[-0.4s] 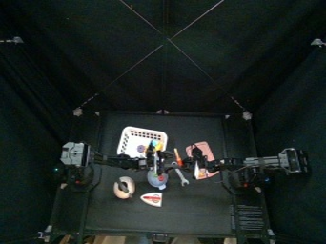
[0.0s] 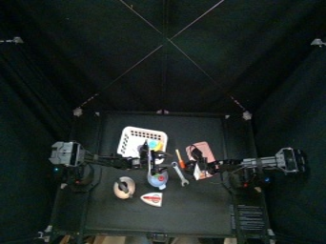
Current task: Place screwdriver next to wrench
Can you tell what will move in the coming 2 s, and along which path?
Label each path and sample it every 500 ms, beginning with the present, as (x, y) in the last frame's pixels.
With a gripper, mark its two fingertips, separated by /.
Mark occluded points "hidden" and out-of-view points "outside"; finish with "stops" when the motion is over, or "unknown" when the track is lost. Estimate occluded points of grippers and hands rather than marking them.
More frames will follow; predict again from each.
orange toy screwdriver: (180, 159) (180, 163) (183, 164) (185, 167) (184, 168)
robot's left gripper: (168, 157)/(168, 167) (156, 162)/(157, 172) (154, 163)/(156, 173) stops
robot's right gripper: (181, 172)/(183, 168) (181, 175)/(184, 172) (183, 177)/(187, 174) (186, 180)/(191, 177) (187, 178)/(191, 174)

